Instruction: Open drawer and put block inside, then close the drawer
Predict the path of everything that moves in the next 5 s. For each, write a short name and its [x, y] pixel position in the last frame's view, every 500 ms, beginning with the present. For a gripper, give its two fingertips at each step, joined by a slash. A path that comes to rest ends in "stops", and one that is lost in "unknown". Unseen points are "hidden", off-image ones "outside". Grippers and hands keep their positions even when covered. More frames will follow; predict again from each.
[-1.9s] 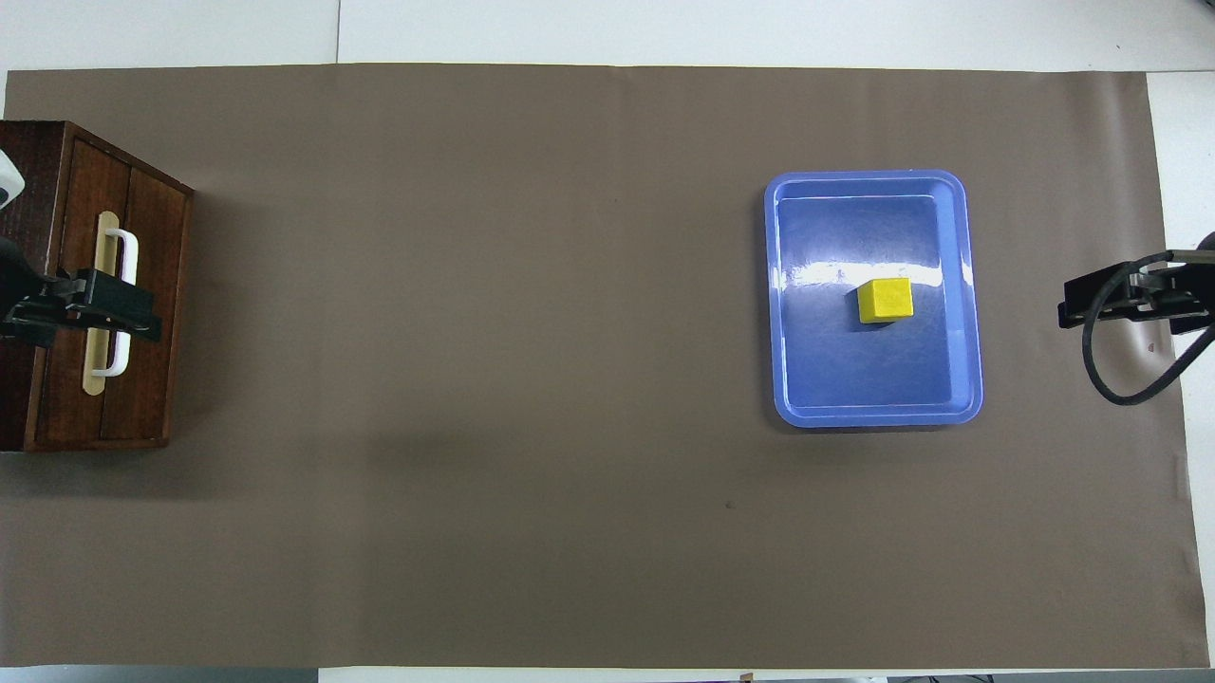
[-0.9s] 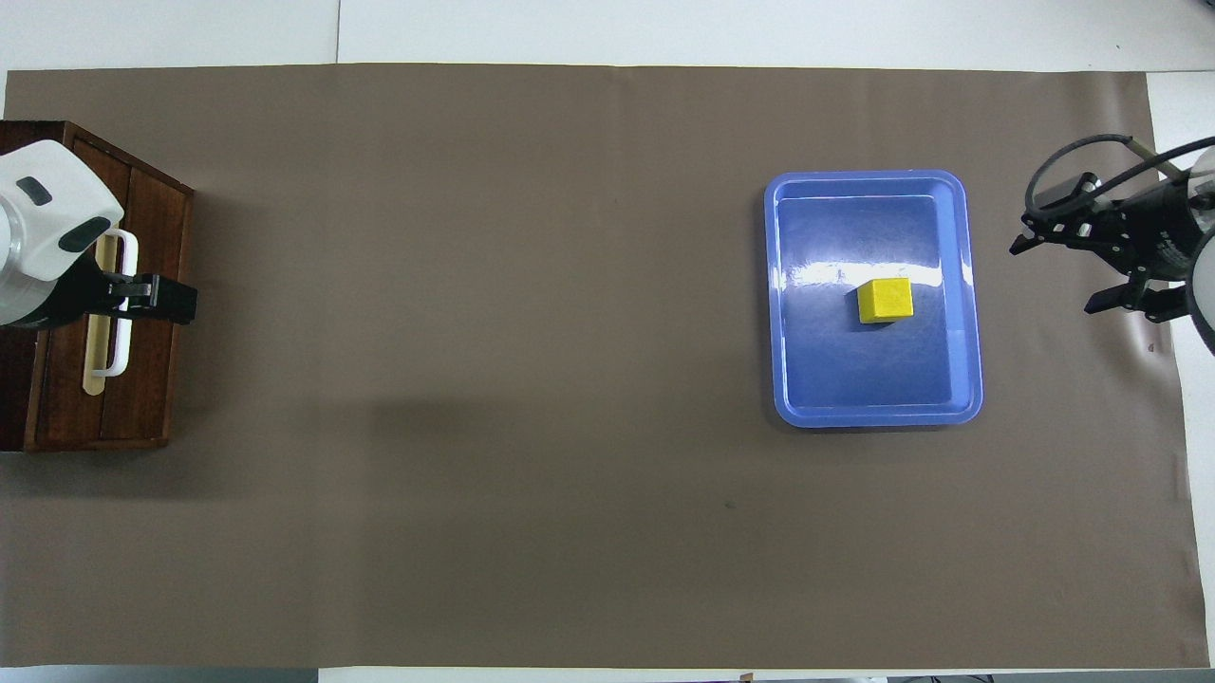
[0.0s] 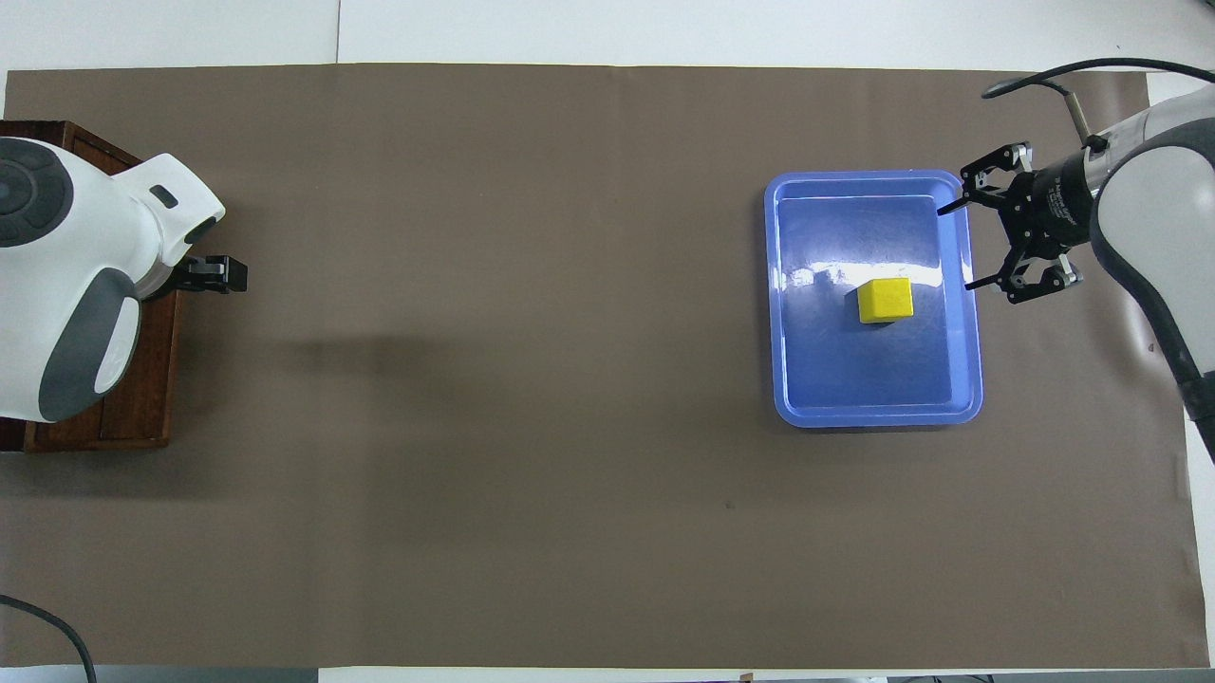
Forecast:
yellow block: [885, 300] [885, 300] [885, 300] [885, 300] [885, 300] [885, 300] [885, 300] [885, 300] [883, 300] [886, 295] [875, 260]
wooden drawer with white handle: [27, 294] [27, 294] [35, 294] [101, 292] [137, 291] stops
robot's left gripper: [201, 271]/[110, 265] [192, 278]/[103, 274] [232, 277]/[148, 276] [303, 272]/[222, 273] [335, 275]/[255, 276] [339, 275]/[259, 277] [339, 247]/[253, 258] [343, 228]/[264, 265] [346, 225]/[295, 293] [337, 225]/[319, 306] [336, 211]/[339, 295]
robot's right gripper: [953, 297]/[933, 230] [943, 318]/[926, 254] [926, 317]/[912, 254] [922, 315]/[910, 253] [914, 316]/[903, 255] [909, 320]/[899, 259] [906, 324]/[896, 263] [902, 326]/[892, 267] [894, 318]/[888, 281] [895, 318]/[888, 281] [903, 284]/[895, 244]

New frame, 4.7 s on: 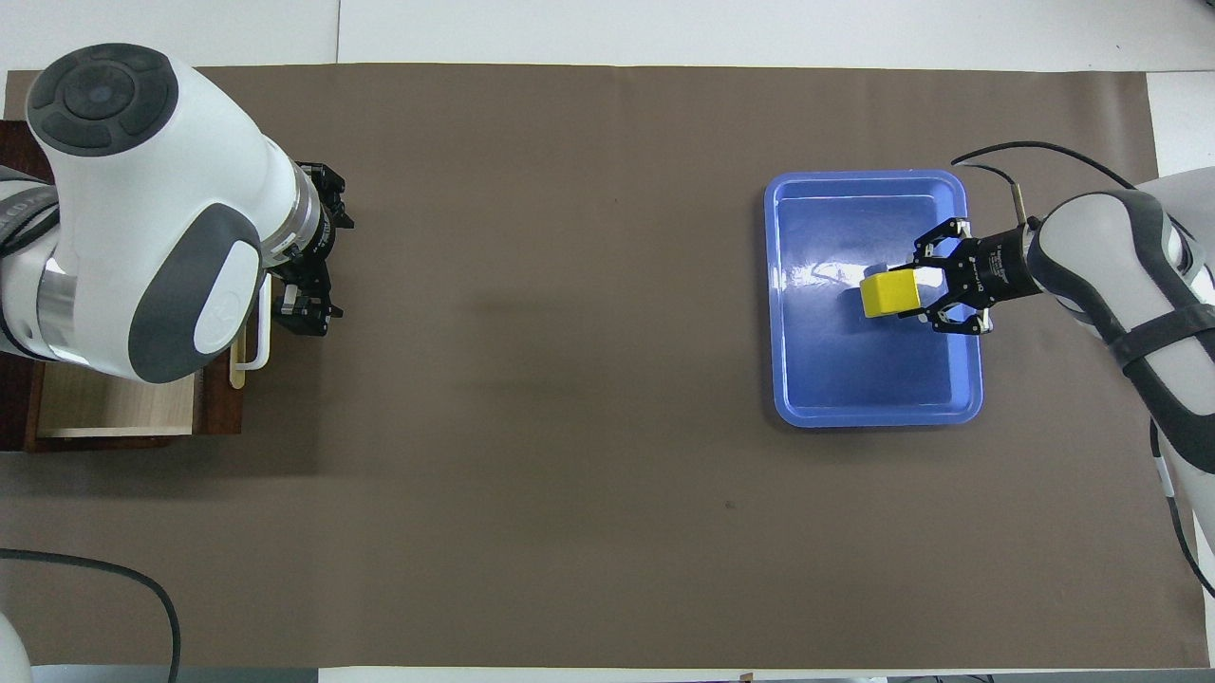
yellow block: [888, 292] [868, 243] [763, 235] [668, 248] [596, 264] [565, 285] [559, 295] stops
robot's left gripper: [339, 223]/[331, 306] [333, 208]/[341, 292] [342, 201]/[353, 285] [398, 207]/[408, 291] [435, 215]/[449, 296] [499, 212]/[515, 287] [506, 223]/[521, 299] [513, 232]/[527, 310] [535, 259]/[546, 337] [540, 267]/[550, 341] [545, 275]/[550, 322]
robot's right gripper: [899, 312]/[891, 275] [884, 268]/[878, 227] [750, 263]/[747, 220] [652, 278]/[649, 233] [613, 289]/[611, 243] [573, 312]/[570, 266] [580, 320]/[575, 275] stops

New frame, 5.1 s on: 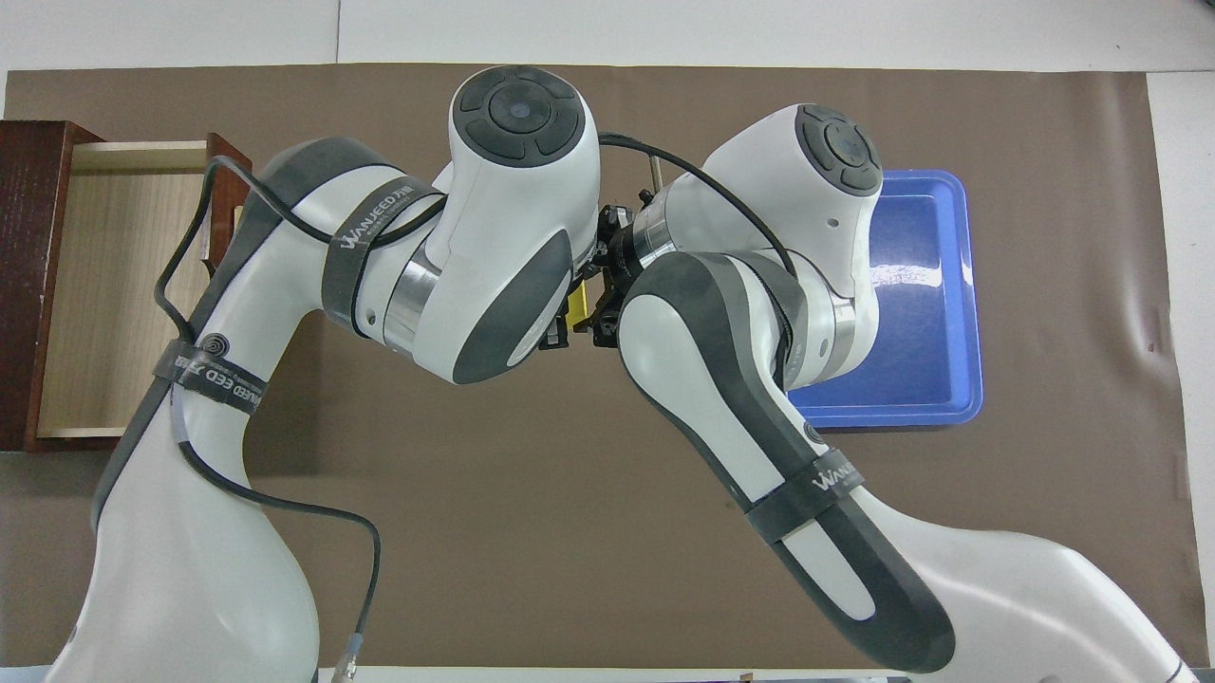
yellow block: [562, 298] [562, 298] [562, 294] [514, 269] [318, 229] [144, 237] [134, 284] [150, 302] stops
robot's left gripper: [545, 275]/[550, 321] [545, 274]/[550, 320] [545, 265]/[551, 311] [504, 239]/[508, 287] [288, 186]/[288, 240] [91, 204]/[87, 255] [118, 266]/[113, 313] [144, 278]/[140, 324] [135, 260]/[130, 330] [119, 218]/[119, 305] [247, 256]/[242, 336]
robot's right gripper: [581, 323]/[576, 278] [581, 323]/[576, 278] [586, 322]/[580, 266] [654, 299]/[649, 224] [892, 289]/[844, 212] [1121, 285]/[1021, 242] [1180, 296]/[1069, 266] [1185, 287]/[1070, 276] [1173, 297]/[1059, 287] stops

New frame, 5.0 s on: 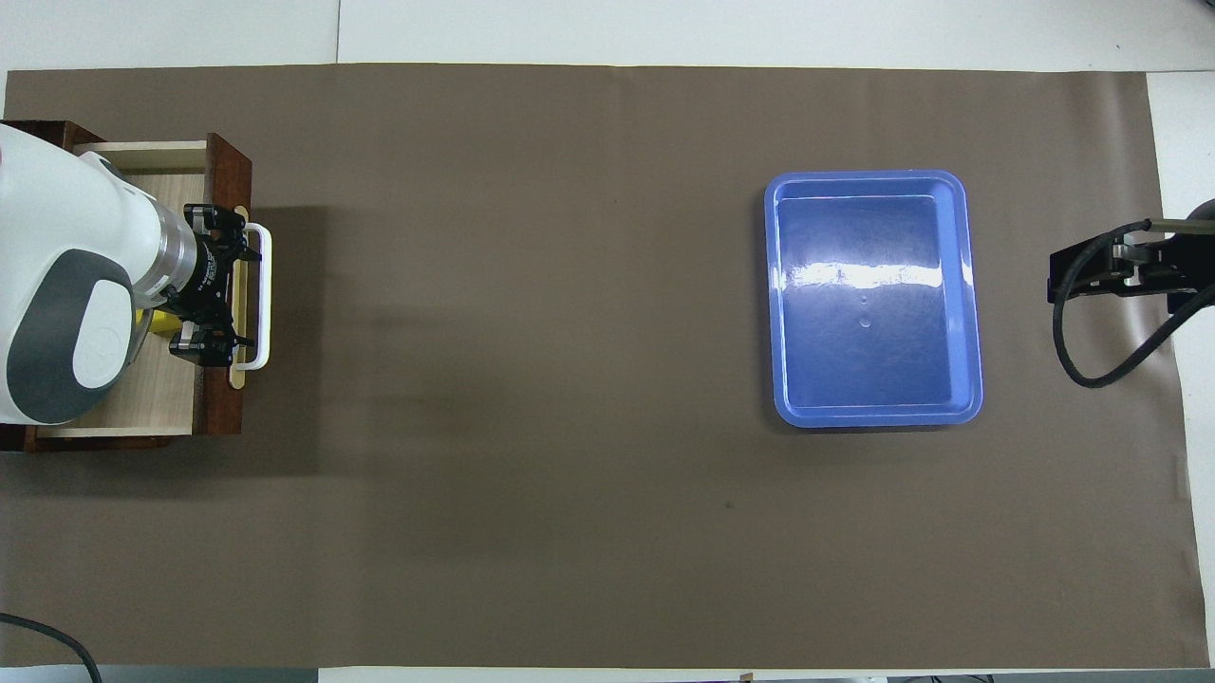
wooden drawer with white handle: [144, 290] [140, 292] [49, 290] [32, 291] stops
robot's left gripper: [247, 257]/[242, 336] [207, 252]/[204, 330] [99, 248]/[100, 328] [72, 251]/[74, 331] [65, 237]/[48, 320] [86, 290]/[8, 355] [124, 336]/[29, 376] [152, 316]/[55, 337] [156, 312]/[56, 329] [136, 305]/[36, 322] [140, 304]/[40, 318]

